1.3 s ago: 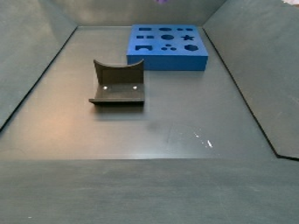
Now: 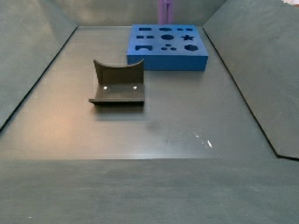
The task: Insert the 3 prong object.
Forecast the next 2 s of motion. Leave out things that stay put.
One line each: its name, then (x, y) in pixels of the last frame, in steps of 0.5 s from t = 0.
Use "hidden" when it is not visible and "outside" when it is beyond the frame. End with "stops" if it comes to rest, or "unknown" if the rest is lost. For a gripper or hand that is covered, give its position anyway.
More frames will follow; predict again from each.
purple three-prong peg: (165, 11) (167, 16) (169, 20) (169, 23) (169, 24)

